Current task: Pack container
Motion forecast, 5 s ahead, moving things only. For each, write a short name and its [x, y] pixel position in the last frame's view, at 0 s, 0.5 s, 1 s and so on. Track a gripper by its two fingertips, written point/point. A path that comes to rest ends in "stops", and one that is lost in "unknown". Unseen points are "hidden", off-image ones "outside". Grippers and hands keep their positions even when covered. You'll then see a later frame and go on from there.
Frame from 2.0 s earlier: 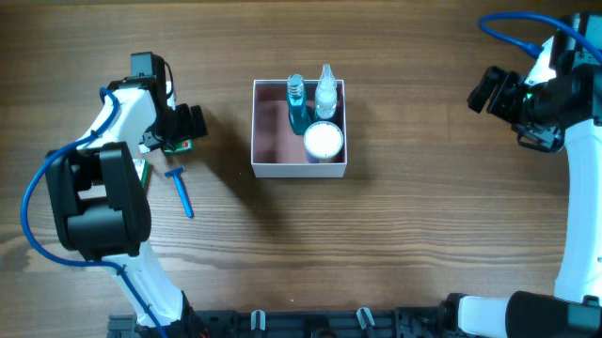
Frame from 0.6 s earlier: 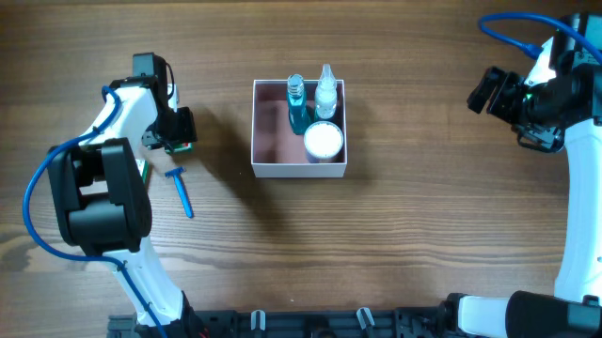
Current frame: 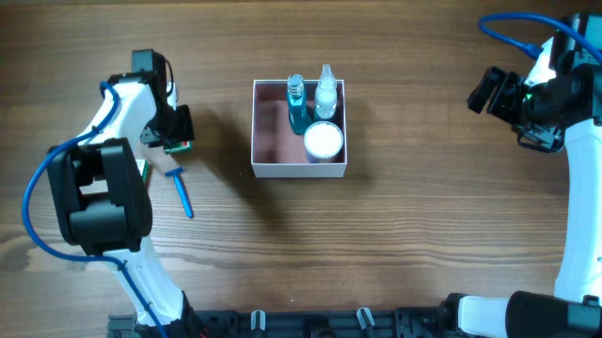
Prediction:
green soap box: [177, 133] [217, 100] [274, 122] [277, 129] [294, 142] stops
robot's left gripper: [169, 141]/[190, 137] [210, 104]/[233, 101] [266, 124]/[289, 123] [268, 133]/[290, 132] [261, 134]/[294, 133] [229, 130]/[263, 125] [151, 140]/[195, 122] [102, 181]/[143, 155] [102, 179]/[147, 165] [107, 177]/[151, 172] [123, 184]/[157, 179]

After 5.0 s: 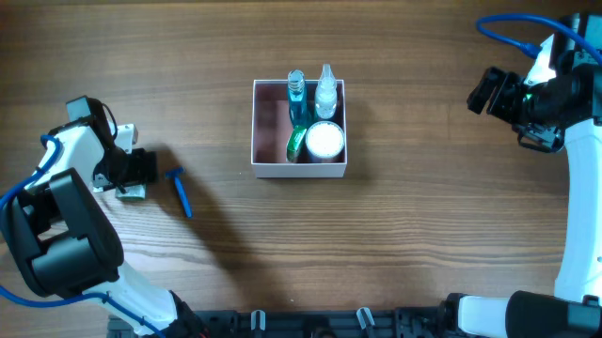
green soap box: [296, 144] [296, 144] [296, 144] [296, 144] [296, 144] [296, 144] [296, 143] [296, 143] hidden hidden [284, 150]
green and white soap box: [132, 178] [135, 177] [137, 166] [141, 139] [255, 107] [270, 125] [270, 127] hidden hidden hidden hidden
robot's left gripper: [123, 184]/[157, 179] [131, 183]/[149, 180] [131, 183]/[150, 181] [134, 142]/[155, 139] [242, 108]/[263, 110] [261, 124]/[281, 125] [255, 127]/[286, 128] [264, 129]/[282, 129] [305, 145]/[305, 145] [308, 149]/[308, 149] [301, 147]/[301, 147]

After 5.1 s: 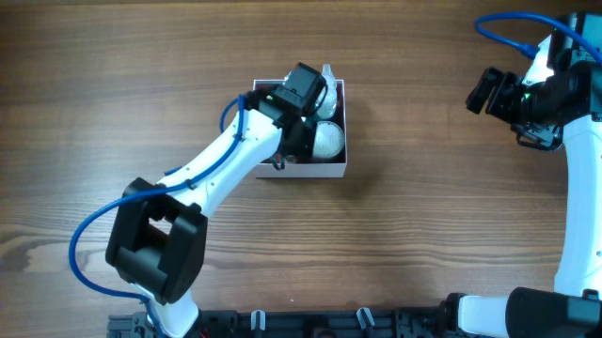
blue razor: [181, 191] hidden [181, 191] [181, 191] [181, 191] [181, 191] [182, 191] [184, 191] [188, 188] [208, 167] [267, 124]
robot's left gripper: [294, 143]/[295, 143] [262, 132]/[276, 134] [201, 128]/[252, 127] [161, 185]/[204, 165] [172, 199]/[208, 176] [175, 198]/[204, 180] [182, 195]/[194, 187] [185, 194]/[192, 190] [188, 192]/[189, 192] [204, 156]/[204, 155] [273, 116]/[274, 115]

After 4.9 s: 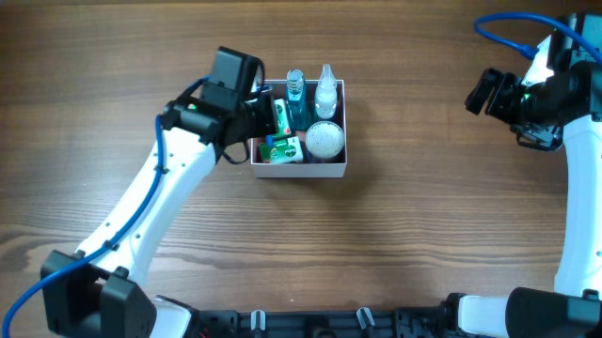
blue razor: [265, 122] [274, 131] [264, 145] stops
robot's left gripper: [267, 116]/[268, 116] [270, 128]/[279, 127] [249, 126]/[293, 123] [170, 94]/[219, 80] [136, 91]/[185, 74] [137, 104]/[187, 89] [130, 132]/[187, 123] [152, 155]/[210, 158] [122, 151]/[177, 145] [130, 162]/[182, 156] [134, 172]/[185, 166]
robot's right gripper: [469, 101]/[518, 125] [469, 102]/[518, 125] [468, 98]/[519, 117] [429, 33]/[483, 38] [417, 30]/[468, 33] [425, 50]/[478, 53] [443, 133]/[498, 138] [448, 173]/[500, 182] stops

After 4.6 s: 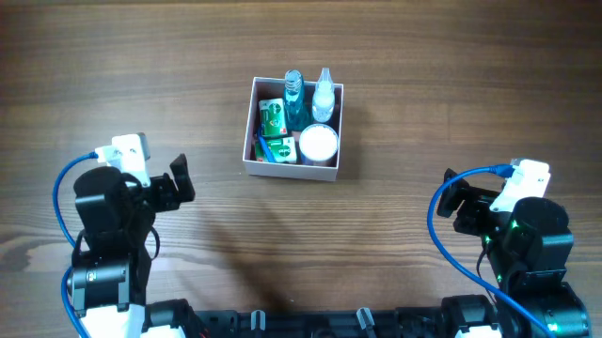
robot's left gripper: [131, 165]/[183, 159] [134, 172]/[185, 166] [134, 172]/[185, 166] [134, 172]/[185, 166] [134, 172]/[185, 166] [134, 172]/[185, 166] [131, 176]/[183, 170] [139, 187]/[193, 185] [152, 178]/[204, 180] [158, 177]/[209, 181] [164, 177]/[215, 182]
robot's right gripper: [450, 172]/[502, 183] [449, 163]/[503, 172] [437, 164]/[491, 160] [427, 171]/[481, 165] [422, 176]/[474, 169] stops

